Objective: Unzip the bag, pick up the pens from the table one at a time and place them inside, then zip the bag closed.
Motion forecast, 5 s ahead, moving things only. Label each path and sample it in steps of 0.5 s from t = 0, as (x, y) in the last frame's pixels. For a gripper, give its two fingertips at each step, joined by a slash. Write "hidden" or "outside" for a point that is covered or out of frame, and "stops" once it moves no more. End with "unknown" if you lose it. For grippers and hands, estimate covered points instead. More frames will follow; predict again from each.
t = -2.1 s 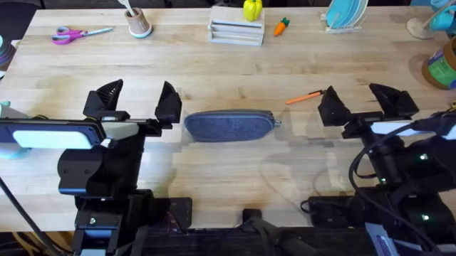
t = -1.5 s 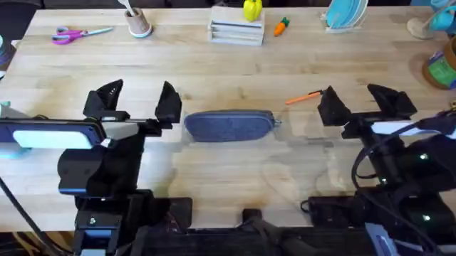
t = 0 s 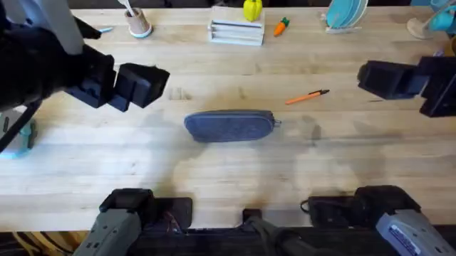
robot's left gripper: (104, 33)/(157, 63) (137, 72)/(163, 113) (159, 75)/(168, 117) (182, 87)/(178, 124) (195, 97)/(189, 128) (206, 101)/(198, 129) (206, 101)/(199, 129) (203, 114)/(203, 114) stops
robot's right gripper: (365, 67)/(413, 69) (363, 73)/(409, 76) (363, 73)/(409, 77) (363, 73)/(409, 77) (363, 73)/(409, 77) (363, 73)/(409, 77) (363, 73)/(409, 77) (363, 74)/(409, 77) (305, 109)/(330, 116) (283, 110)/(302, 122) (272, 109)/(287, 124)

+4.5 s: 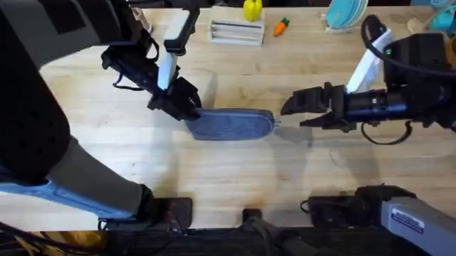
robot's right gripper: (283, 110)/(302, 122) (272, 109)/(287, 124) (260, 111)/(272, 125) (261, 98)/(268, 115) (263, 93)/(269, 110) (263, 87)/(270, 105) (264, 73)/(270, 93) (280, 68)/(304, 79) (275, 77)/(305, 79) (244, 97)/(273, 96) (244, 103)/(268, 103)

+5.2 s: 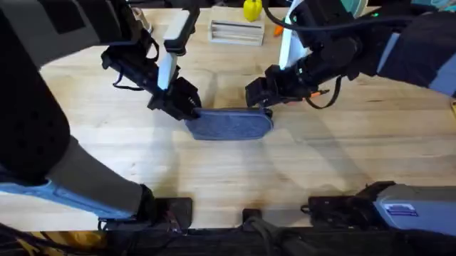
robot's left gripper: (203, 114)/(203, 114) (203, 114)/(203, 114) (203, 114)/(203, 114) (202, 113)/(202, 113) (202, 114)/(202, 114) (204, 107)/(201, 121) (204, 101)/(197, 129) (170, 69)/(167, 105) (158, 63)/(158, 103) stops
robot's right gripper: (250, 103)/(263, 103) (258, 105)/(258, 105) (240, 99)/(241, 99) (204, 95)/(204, 95) (189, 94)/(201, 94) (225, 83)/(252, 78) (230, 100)/(254, 81) (235, 104)/(242, 88) (236, 108)/(236, 108) (229, 118)/(230, 118) (227, 124)/(228, 119)

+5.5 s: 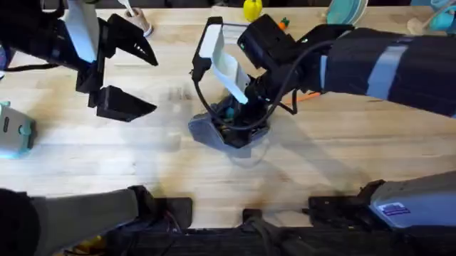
orange pen with black tip: (307, 97) (307, 97) (307, 97) (307, 97) (308, 96) (310, 95) (312, 93) (317, 77) (287, 40) (249, 85) (235, 115)
robot's right gripper: (224, 136)/(231, 107) (250, 94)/(269, 61) (342, 37)/(377, 56) (324, 62)/(353, 85) (303, 87)/(332, 105) (299, 94)/(323, 108) (310, 99)/(311, 99) (317, 76)/(318, 76) (288, 43)/(288, 43) (248, 87)/(248, 87) (244, 119)/(244, 119)

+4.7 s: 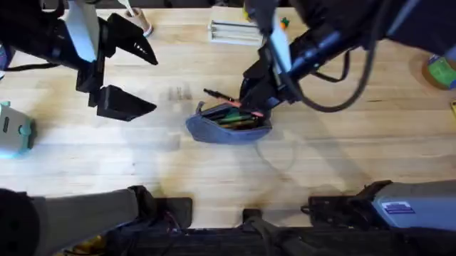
orange pen with black tip: (234, 102) (236, 124) hidden (237, 127) (237, 126) stops
robot's left gripper: (158, 63)/(158, 103) (158, 63)/(158, 103) (158, 63)/(158, 103) (158, 63)/(158, 103) (156, 62)/(157, 102) (166, 81)/(163, 119) (175, 93)/(174, 128) (174, 94)/(176, 128) (175, 96)/(176, 130) (177, 95)/(179, 128) (180, 99)/(182, 132)
robot's right gripper: (239, 104)/(239, 104) (245, 119)/(245, 119) (237, 122)/(237, 121) (240, 139)/(232, 110) (233, 127)/(233, 93) (198, 91)/(221, 70) (191, 96)/(220, 96) (178, 106)/(208, 106) (193, 106)/(193, 106) (196, 101)/(196, 101) (195, 90)/(195, 90)

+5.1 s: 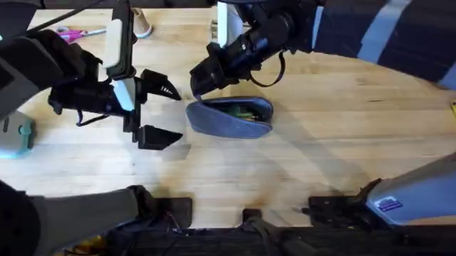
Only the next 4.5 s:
robot's left gripper: (181, 99)/(184, 132) (196, 93)/(199, 123) (200, 103)/(200, 107) (200, 106)/(200, 106) (201, 105)/(201, 105) (200, 106)/(200, 106) (200, 107)/(200, 107) (200, 107)/(200, 107) (199, 92)/(203, 121) (194, 90)/(198, 120)
robot's right gripper: (195, 90)/(195, 90) (195, 90)/(195, 90) (195, 90)/(195, 90) (229, 97)/(230, 97) (267, 87)/(267, 87) (304, 76)/(304, 76) (302, 99)/(302, 99) (312, 51)/(346, 65) (312, 51)/(346, 65) (313, 52)/(349, 60)

